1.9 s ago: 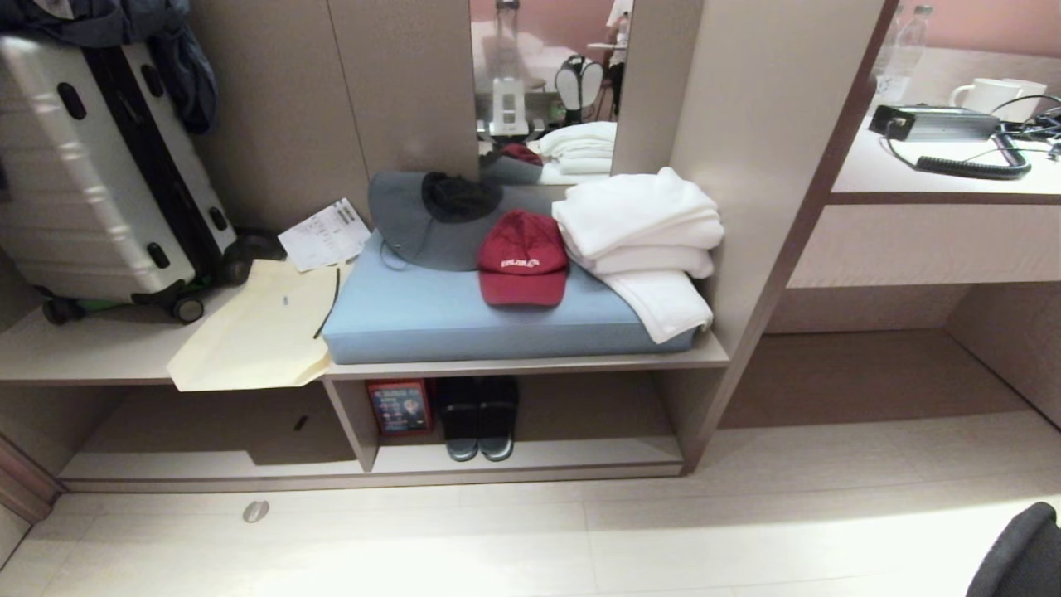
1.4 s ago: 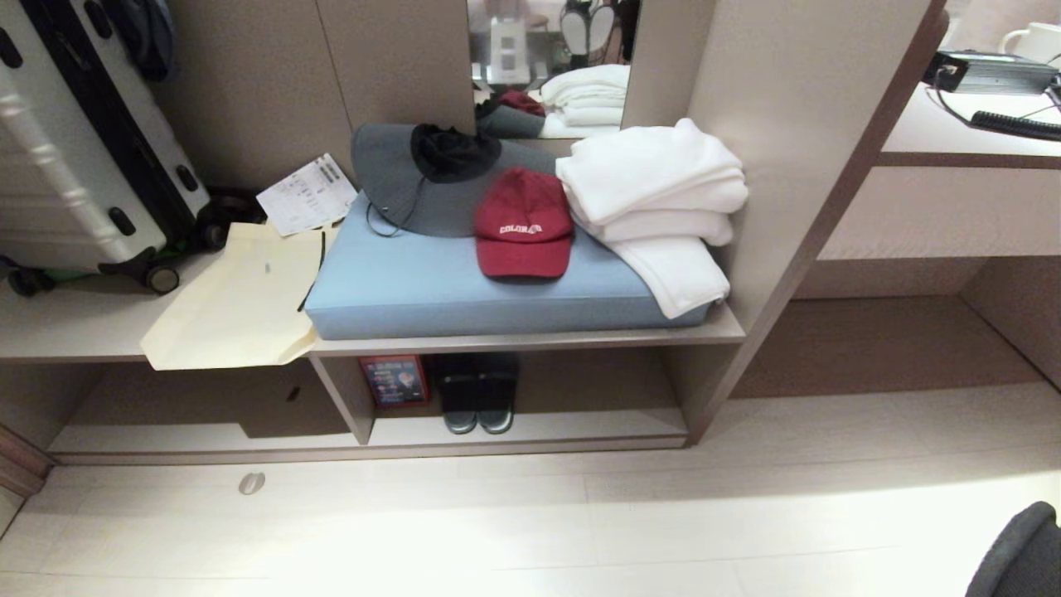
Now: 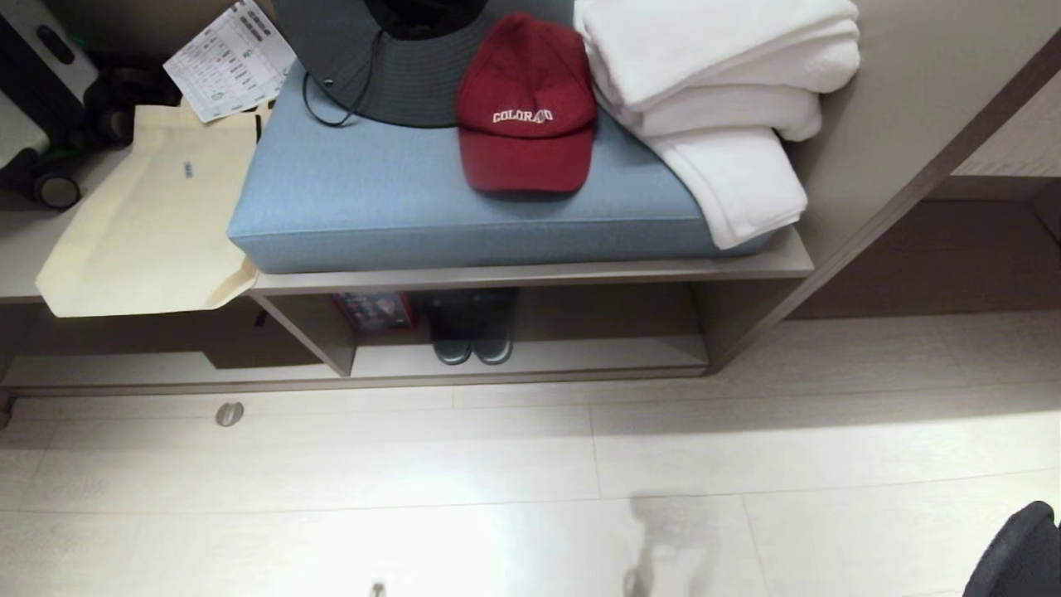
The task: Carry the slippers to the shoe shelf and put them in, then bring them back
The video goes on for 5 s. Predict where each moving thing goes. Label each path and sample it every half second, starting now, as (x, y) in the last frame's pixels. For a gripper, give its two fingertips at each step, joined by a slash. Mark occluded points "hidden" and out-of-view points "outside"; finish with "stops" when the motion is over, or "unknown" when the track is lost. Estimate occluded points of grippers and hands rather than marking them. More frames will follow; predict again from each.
black slipper: (1028, 577) (1028, 577) (1028, 577) (1028, 577) (1028, 577) (1028, 577) (1028, 577) (1028, 577) (1026, 569) (1011, 512) (905, 370)
black slipper: hidden hidden hidden hidden hidden hidden hidden hidden hidden (1051, 390) (971, 301)
robot's right gripper: outside outside outside outside outside outside outside outside outside outside (881, 276)/(884, 274)

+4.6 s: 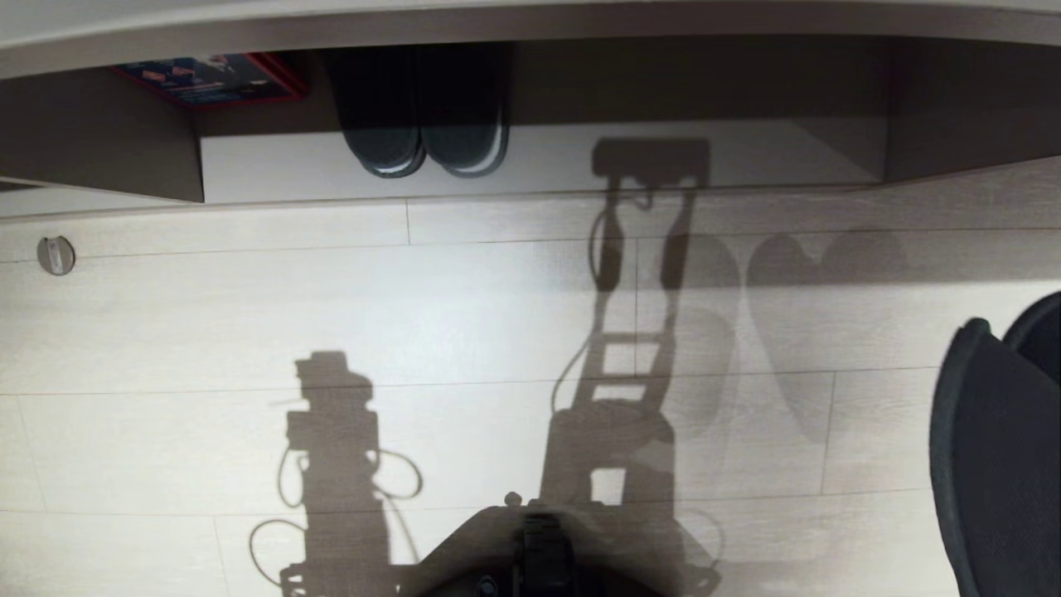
black slipper: (1008, 501) (879, 337) (764, 184) (744, 136) (724, 99) (710, 84) (689, 94) stops
black slipper: (1051, 390) (952, 279) (860, 171) (829, 124) (802, 92) (783, 82) (788, 87) (799, 92) stops
robot's right gripper: (1041, 482)/(1044, 480) (854, 241)/(857, 240) (809, 150)/(812, 149) (791, 88)/(794, 87) (774, 46)/(778, 46) (753, 35)/(756, 34) (727, 44)/(767, 39) (714, 47)/(783, 37) (718, 58)/(799, 46) (732, 83)/(821, 67) (806, 124)/(900, 98)

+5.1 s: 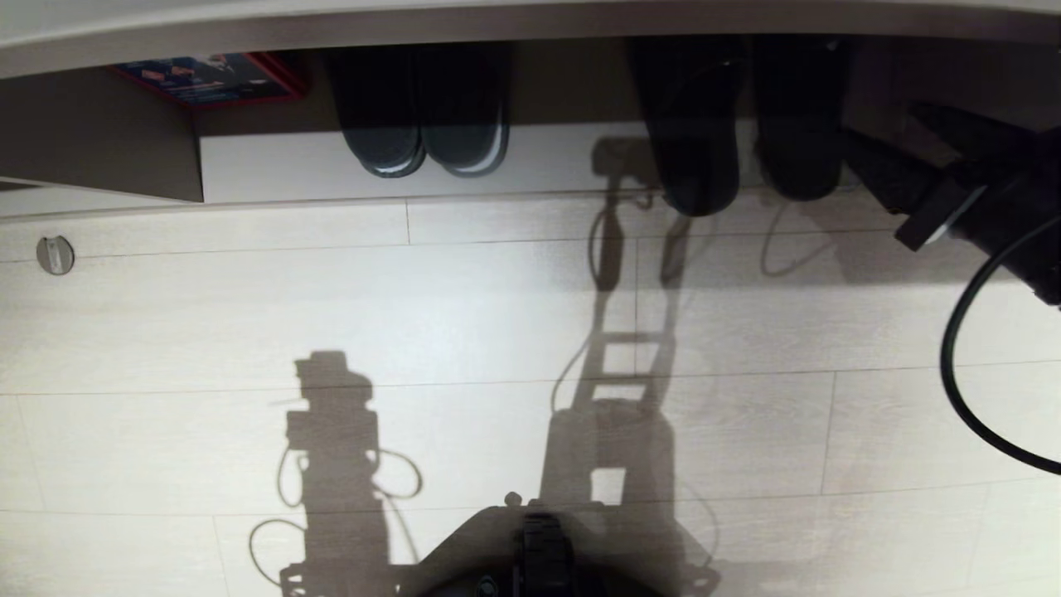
black slipper: (688, 101) (688, 101) (688, 101) (688, 101) (688, 101) (688, 101) (688, 101) (688, 101) (686, 104) (678, 116) (656, 159)
black slipper: (801, 93) (801, 93) (801, 93) (801, 93) (801, 93) (801, 93) (801, 93) (801, 93) (797, 96) (783, 109) (746, 153)
robot's right gripper: (854, 124)/(932, 100) outside outside outside outside outside outside stops

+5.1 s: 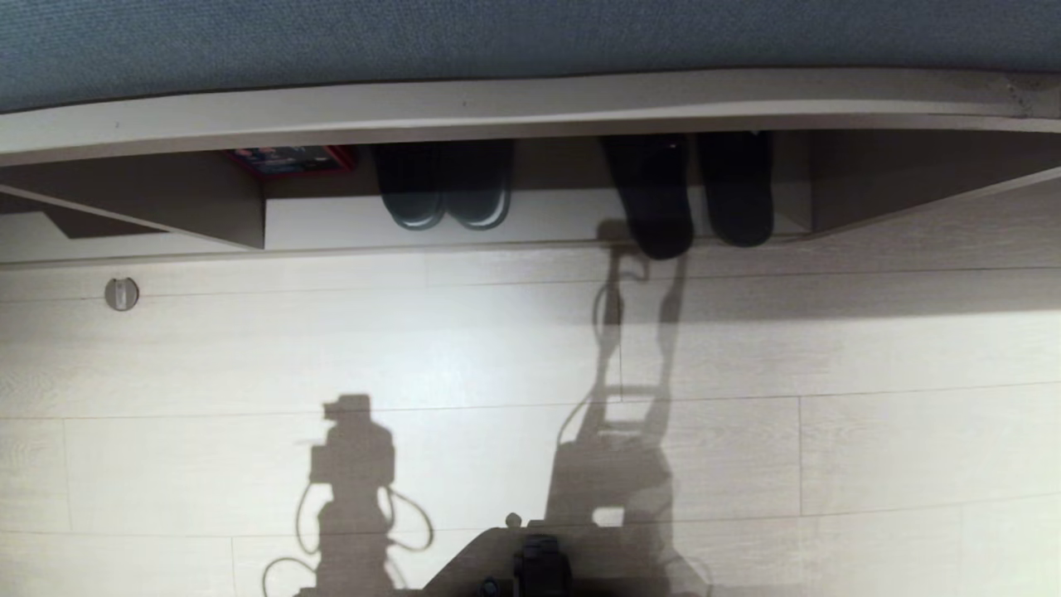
black slipper: (650, 171) (643, 187) (650, 173) (663, 147) (677, 121) (692, 95) stops
black slipper: (736, 164) (723, 181) (734, 167) (756, 140) (783, 112) (809, 85) stops
robot's right gripper: outside outside outside outside outside outside outside (835, 194)/(899, 168) (771, 127)/(857, 103) (757, 95)/(849, 78) (744, 69)/(838, 59)

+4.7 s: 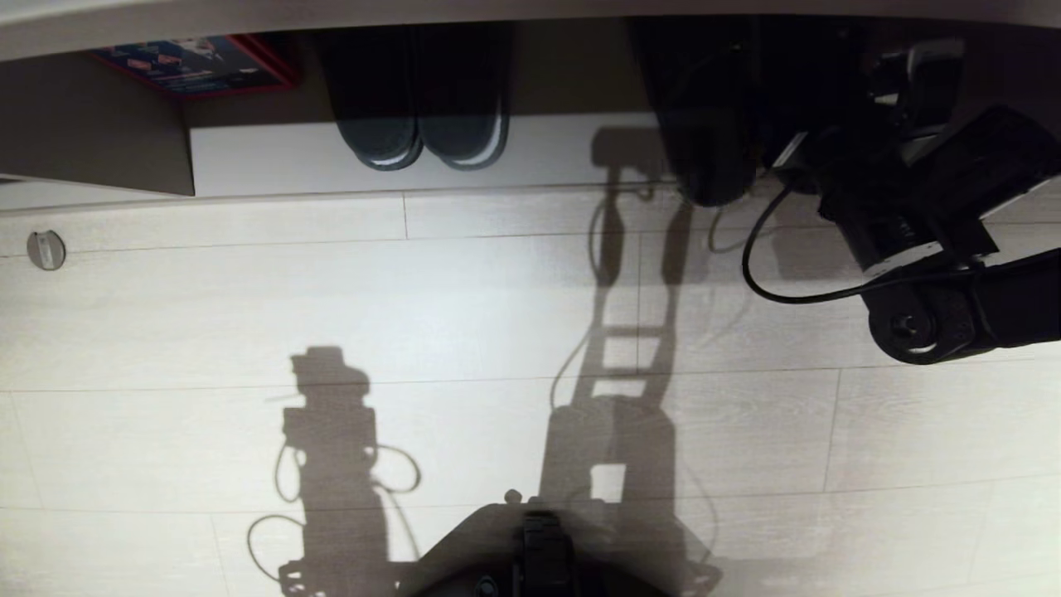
black slipper: (696, 91) (696, 88) (698, 86) (699, 85) (713, 83) (716, 102) (746, 194) (843, 281) (962, 355) (996, 432) (998, 512)
black slipper: (809, 83) (806, 84) (805, 84) (797, 81) (794, 81) (805, 97) (847, 176) (959, 237) (1034, 236) hidden hidden
robot's right gripper: (757, 70)/(850, 59) (742, 71)/(836, 59) (737, 49)/(830, 40) (742, 39)/(803, 34) (765, 38)/(767, 38) (770, 55)/(772, 55) (788, 158)/(791, 157) (889, 219)/(892, 217) outside outside outside

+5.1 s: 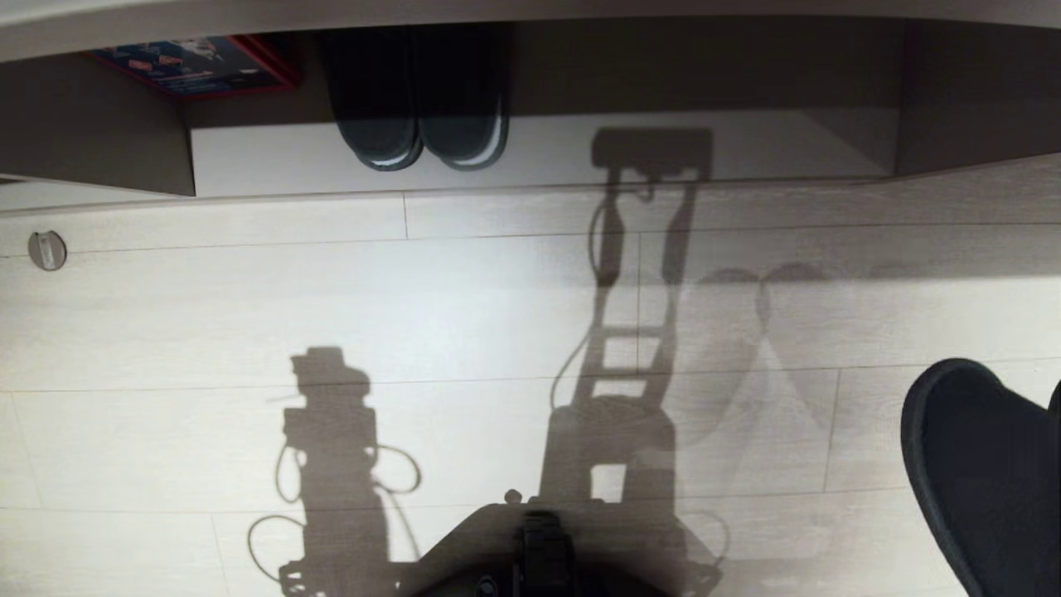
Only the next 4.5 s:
black slipper: (998, 522) (941, 569) stops

